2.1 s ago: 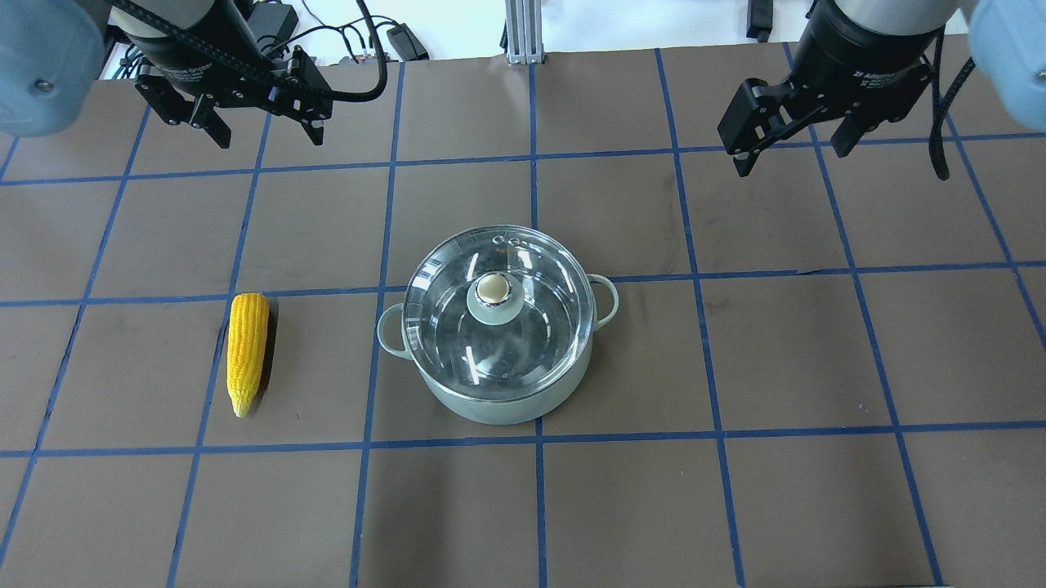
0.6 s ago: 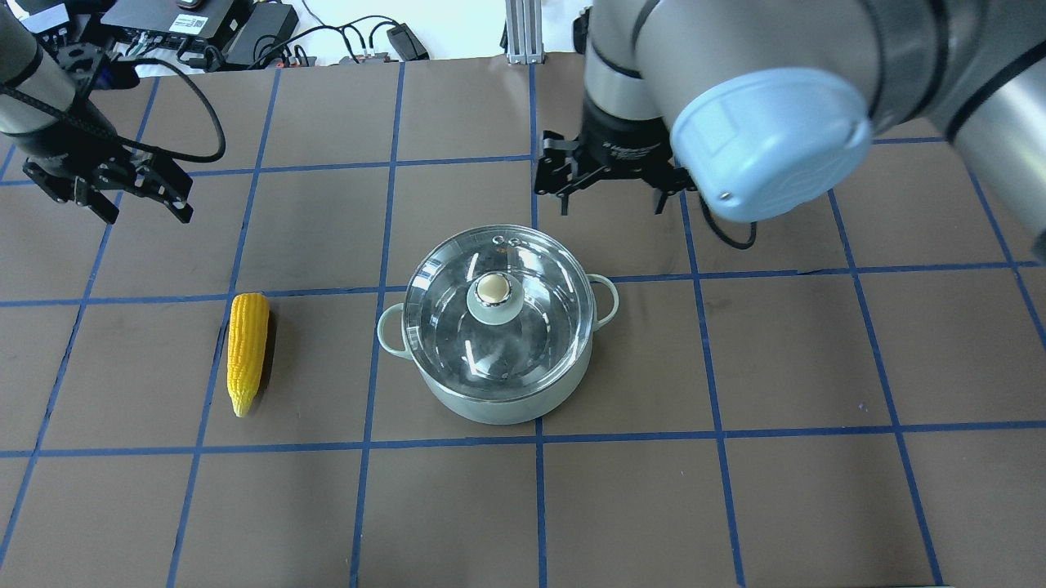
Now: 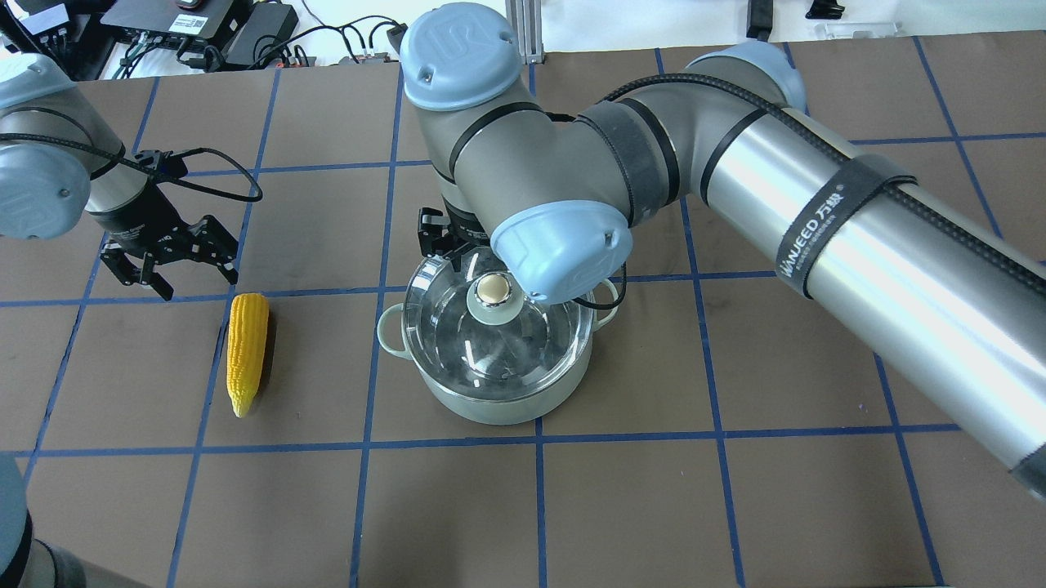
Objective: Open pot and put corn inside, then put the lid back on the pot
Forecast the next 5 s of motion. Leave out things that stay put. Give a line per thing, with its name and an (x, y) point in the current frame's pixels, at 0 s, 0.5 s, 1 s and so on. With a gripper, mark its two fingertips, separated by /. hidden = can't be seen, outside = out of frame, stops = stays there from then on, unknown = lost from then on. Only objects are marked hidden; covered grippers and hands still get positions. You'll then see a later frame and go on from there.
yellow corn cob: (247, 353) (247, 353) (247, 353) (247, 353) (250, 349) (240, 332) (332, 284) (433, 247) (492, 285) (485, 304) (489, 302)
glass pot lid: (499, 312) (499, 312) (496, 313) (493, 315) (498, 279) (654, 204) (733, 198) (786, 201) (786, 205) stops
robot's left gripper: (172, 294)/(232, 279) (210, 312)/(265, 289) (220, 322)/(273, 299) (225, 328)/(276, 307) (239, 324)/(265, 312) (224, 308)/(253, 295) (280, 210)/(304, 203) (424, 205)/(449, 197) (479, 251)/(502, 243) (473, 272)/(496, 265) (476, 260)/(505, 251)
robot's right gripper: (464, 265)/(539, 266) (462, 285)/(533, 288) (464, 296)/(524, 298) (470, 303)/(508, 304) (476, 263)/(516, 264) (632, 183)/(675, 180) (764, 173)/(807, 167) (776, 182)/(818, 176) (775, 188)/(817, 182) stops

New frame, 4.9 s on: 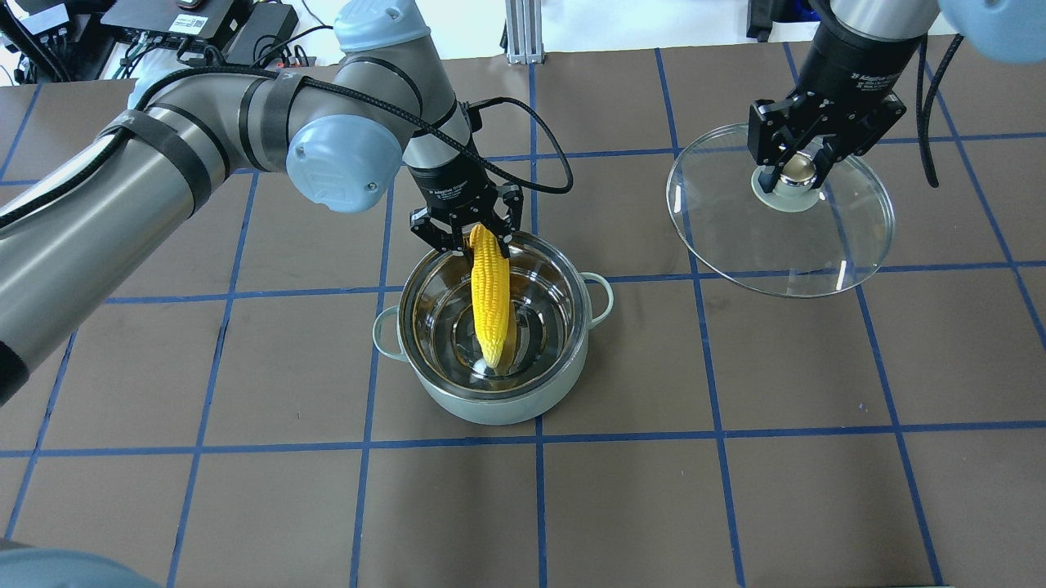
yellow corn cob: (490, 296) (484, 321) (491, 325) (479, 329) stops
glass pot lid: (780, 209) (777, 209) (763, 212) (659, 227) (593, 253) (538, 281) (484, 309) (486, 314) (490, 315) stops
robot's left gripper: (478, 261)/(502, 254) (452, 266)/(510, 249) (375, 228)/(445, 206) (254, 154)/(332, 146) (215, 121)/(296, 125) (199, 95)/(282, 98) (201, 103)/(285, 106) (207, 110)/(290, 113) (213, 120)/(295, 122) stops
robot's right gripper: (770, 190)/(813, 186) (767, 190)/(810, 186) (755, 190)/(799, 188) (646, 205)/(691, 206) (481, 250)/(524, 251) (446, 280)/(487, 280) (457, 295)/(496, 294) (465, 298)/(504, 296) (470, 300)/(509, 298) stops

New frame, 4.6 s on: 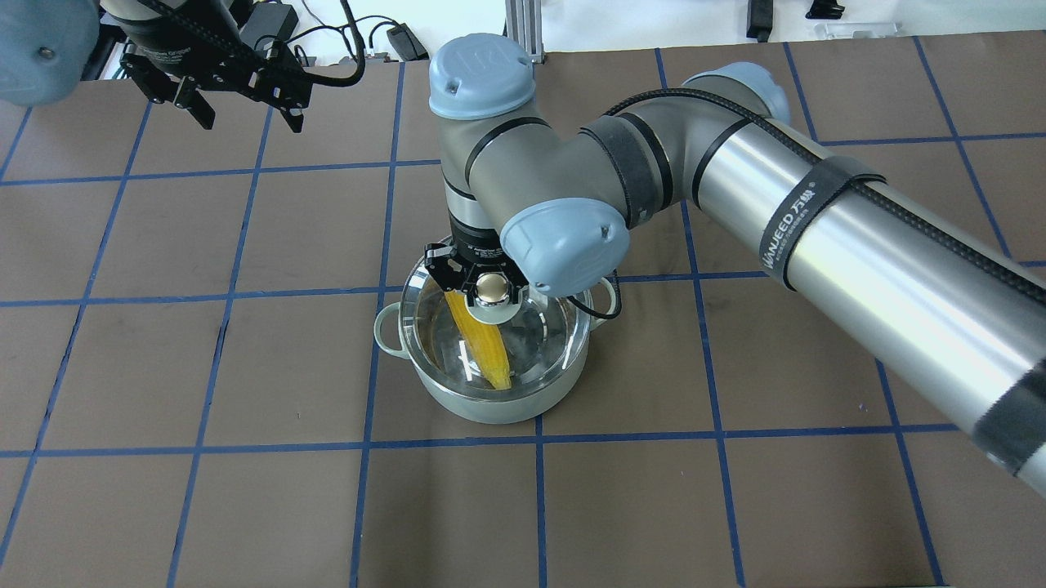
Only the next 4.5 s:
robot's right gripper: (475, 303)/(514, 301) (476, 302)/(515, 300) (463, 288)/(516, 285) (520, 220)/(596, 209) (680, 219)/(767, 190) (708, 227)/(794, 192) (744, 206)/(832, 178) (754, 196)/(843, 171) (740, 197)/(832, 173) (735, 198)/(828, 174)

